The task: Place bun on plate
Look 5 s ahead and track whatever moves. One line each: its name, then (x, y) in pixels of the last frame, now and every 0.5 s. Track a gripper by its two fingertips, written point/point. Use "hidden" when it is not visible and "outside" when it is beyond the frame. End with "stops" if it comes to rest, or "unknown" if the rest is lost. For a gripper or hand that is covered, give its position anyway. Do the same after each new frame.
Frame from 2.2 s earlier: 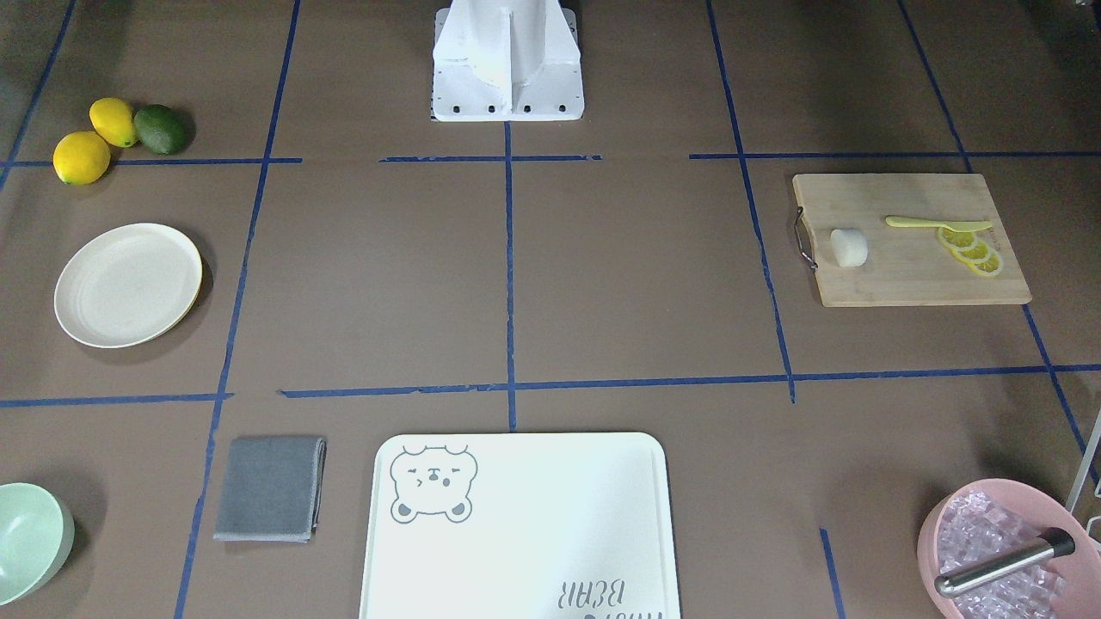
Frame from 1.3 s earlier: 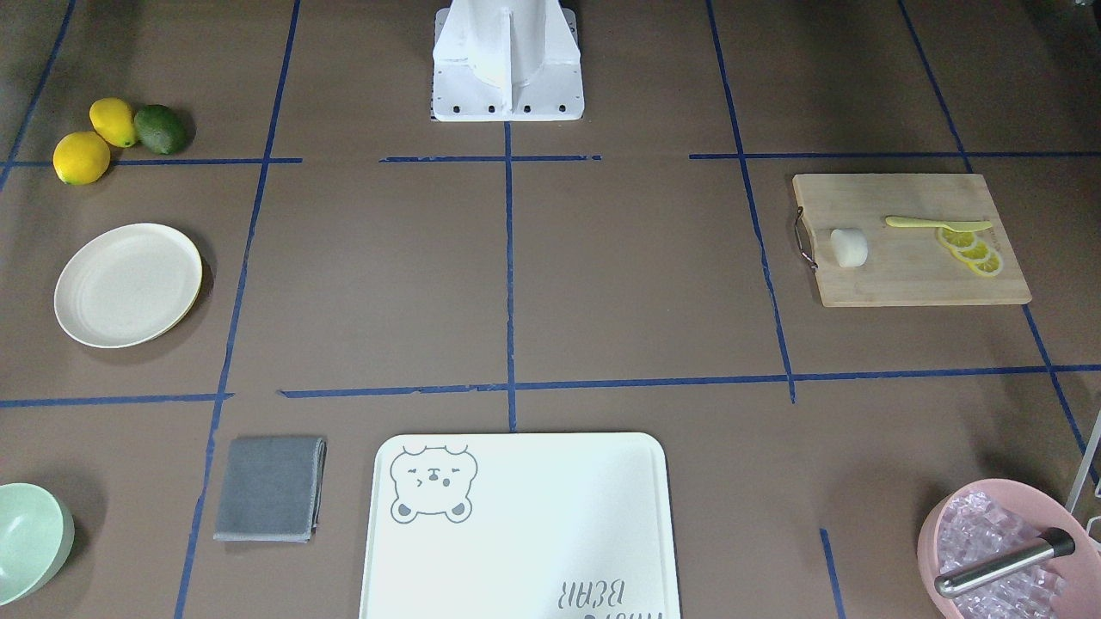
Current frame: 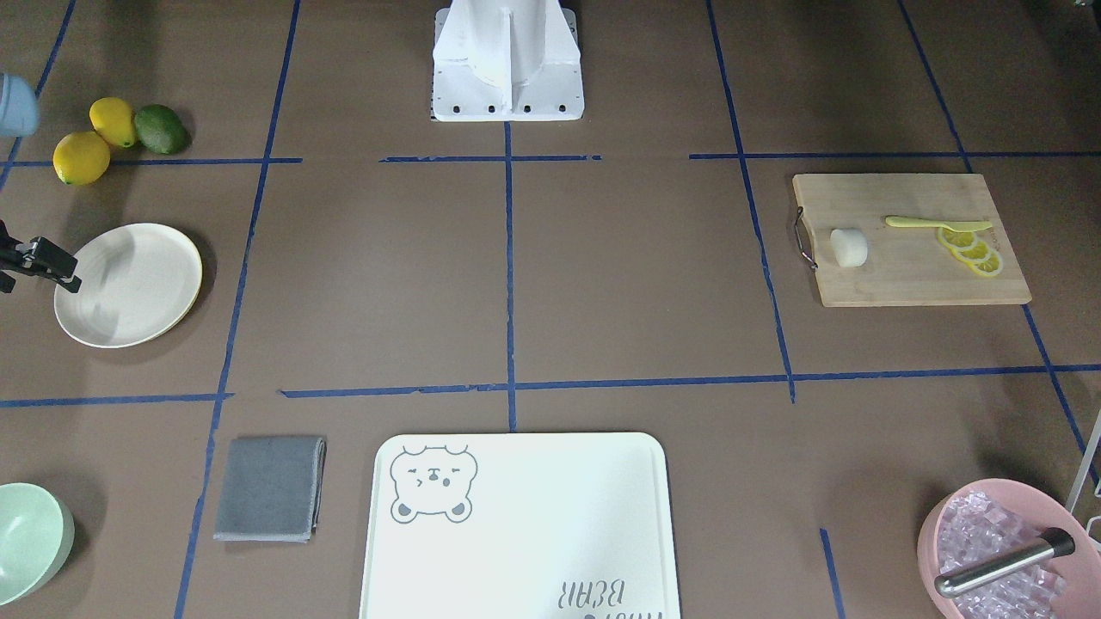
round white plate: (127, 284) (129, 285) (131, 287) (132, 289) (270, 283) (418, 277) (488, 277) (497, 278) stops
robot's left gripper: outside outside outside outside outside outside outside outside outside outside/(1070, 235) (975, 237)/(920, 240)
robot's right gripper: (76, 288)/(14, 288) (89, 286)/(33, 286) (76, 288)/(56, 288) (65, 287)/(61, 287) (131, 280)/(128, 281) (348, 271)/(346, 271) (438, 272)/(436, 272) (444, 271)/(441, 271) (461, 265)/(420, 268) (417, 261)/(358, 258) (331, 267)/(259, 267)

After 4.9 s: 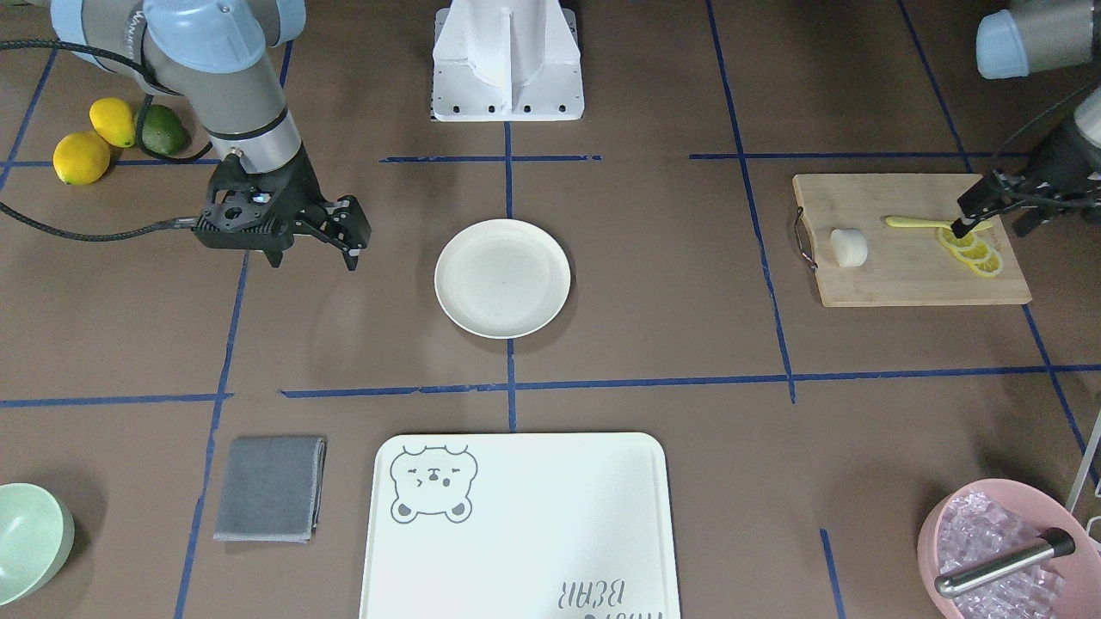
small white bun: (848, 248) (848, 248) (848, 248) (850, 248) (851, 248) (852, 246) (803, 238) (734, 228) (656, 243) (579, 258) (501, 273)
robot's left gripper: (1010, 235)/(953, 236) (892, 239)/(841, 244) (868, 239)/(818, 244) (866, 240)/(821, 245) (857, 244)/(830, 247) (851, 243)/(837, 245) (843, 233)/(828, 235) (736, 220)/(719, 223) (609, 221)/(591, 224) (524, 251)/(507, 253) (509, 265)/(490, 268)
robot's right gripper: (351, 266)/(281, 263) (274, 273)/(197, 276) (231, 274)/(153, 278) (227, 274)/(149, 277) (226, 274)/(148, 277) (224, 274)/(146, 276) (192, 273)/(113, 275) (66, 267)/outside outside outside outside

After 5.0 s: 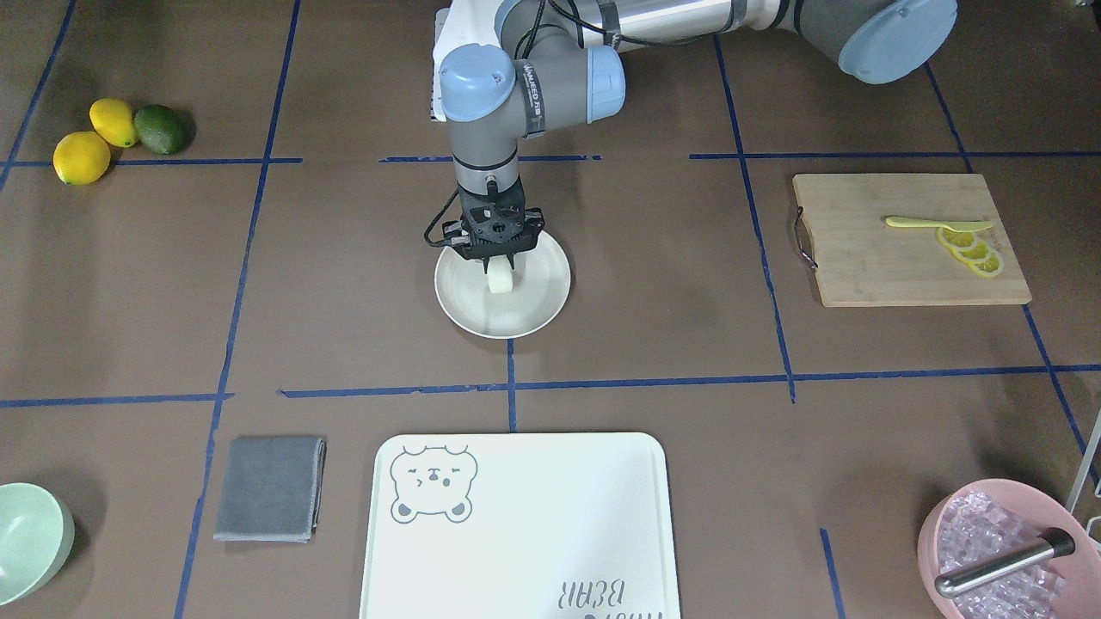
robot's left gripper: (509, 265)/(490, 268) (522, 267)/(493, 271) (569, 256)/(511, 263) (706, 252)/(638, 257) (915, 272)/(839, 269) outside/(1043, 254) outside outside outside stops

